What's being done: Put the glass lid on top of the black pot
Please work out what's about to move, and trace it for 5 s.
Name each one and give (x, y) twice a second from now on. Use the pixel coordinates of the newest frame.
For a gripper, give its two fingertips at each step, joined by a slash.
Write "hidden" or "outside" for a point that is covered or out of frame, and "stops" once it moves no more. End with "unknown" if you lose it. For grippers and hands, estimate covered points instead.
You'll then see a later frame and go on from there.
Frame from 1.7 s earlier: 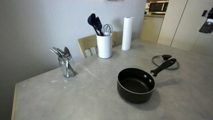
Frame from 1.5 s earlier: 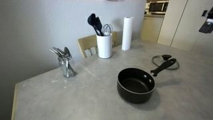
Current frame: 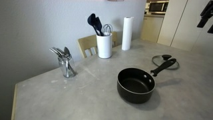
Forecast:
glass lid with black knob: (166, 62) (166, 62) (166, 62) (166, 62) (166, 62) (166, 62) (166, 62) (165, 62) (167, 56) (165, 49) (160, 43)
gripper: (200, 27)/(211, 32) (194, 31)/(207, 37) (181, 39)/(191, 45) (178, 41)/(188, 47) (171, 48)/(180, 54) (166, 51)/(174, 57) (163, 57)/(170, 62) (163, 58)/(166, 60) (165, 54)/(168, 57) (166, 40)/(169, 43) (162, 31)/(165, 34)

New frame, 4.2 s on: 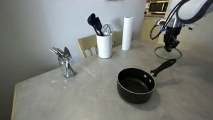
glass lid with black knob: (168, 53) (163, 47) (158, 41) (153, 44) (149, 54) (139, 69) (134, 77) (132, 86) (130, 90) (131, 90) (131, 88)
gripper: (166, 49)/(169, 52) (165, 36)/(168, 38) (158, 31)/(162, 33) (148, 39)/(153, 42) (145, 48)/(151, 52) (133, 64)/(139, 69) (130, 69)/(135, 75) (128, 78)/(131, 85) (128, 77)/(131, 84) (127, 80)/(130, 88) (127, 79)/(130, 87)

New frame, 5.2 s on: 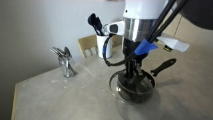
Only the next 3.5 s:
glass lid with black knob: (131, 86) (132, 79) (135, 78) (138, 77) (138, 80) (137, 82) stops
gripper: (128, 78)/(130, 85) (129, 72)/(131, 78) (131, 67)/(133, 73) (135, 70)/(137, 75) (135, 72)/(137, 78) (135, 74)/(137, 80) (137, 68)/(141, 81) (145, 56)/(150, 70)

